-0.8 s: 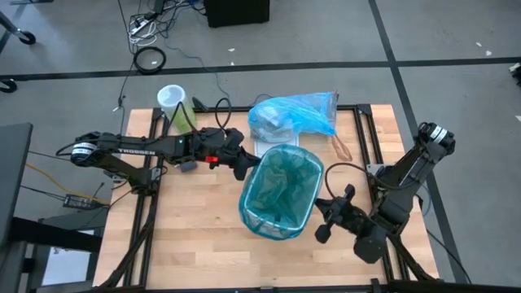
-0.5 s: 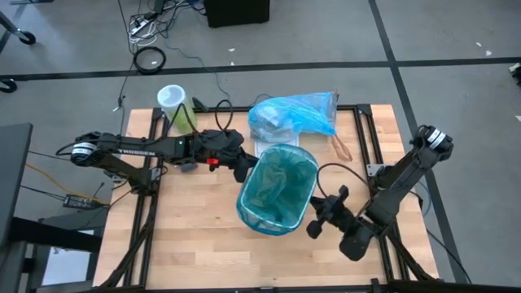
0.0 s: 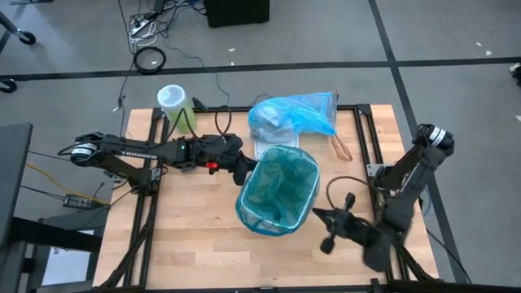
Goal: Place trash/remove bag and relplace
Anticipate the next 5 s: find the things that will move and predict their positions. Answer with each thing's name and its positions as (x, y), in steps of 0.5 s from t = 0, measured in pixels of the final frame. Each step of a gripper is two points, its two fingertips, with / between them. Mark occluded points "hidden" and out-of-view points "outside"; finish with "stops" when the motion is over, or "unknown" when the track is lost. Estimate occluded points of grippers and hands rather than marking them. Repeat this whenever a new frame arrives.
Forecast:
robot's left gripper: (260, 165)/(261, 166) (262, 165)/(263, 166) (259, 169)/(259, 170) (255, 171)/(256, 172) (258, 173)/(258, 174) (258, 181)/(258, 182) (257, 180)/(258, 183) (257, 173)/(256, 176) (253, 164)/(252, 166) (244, 127)/(240, 129) (171, 77)/(167, 81)
robot's right gripper: (318, 201)/(318, 201) (305, 201)/(305, 201) (297, 203)/(297, 203) (293, 201)/(293, 201) (292, 202)/(292, 202) (302, 203)/(302, 202) (305, 214)/(307, 206) (315, 226)/(314, 215) (330, 215)/(330, 206) (350, 165)/(352, 156) (417, 110)/(414, 99)

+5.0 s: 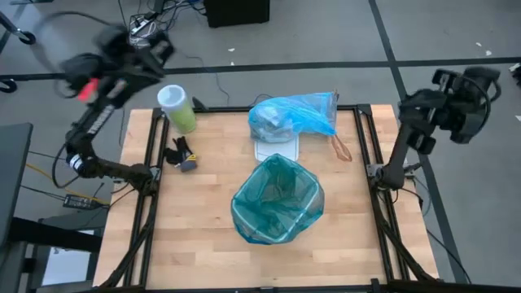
robot's left gripper: (171, 77)/(167, 81) (164, 110)/(162, 113) (177, 138)/(175, 140) (186, 153)/(184, 156) (190, 150)/(188, 152) stops
robot's right gripper: (417, 110)/(414, 99) (397, 173)/(393, 169) (386, 194)/(384, 191) (365, 202)/(364, 200) (348, 184)/(348, 182) stops

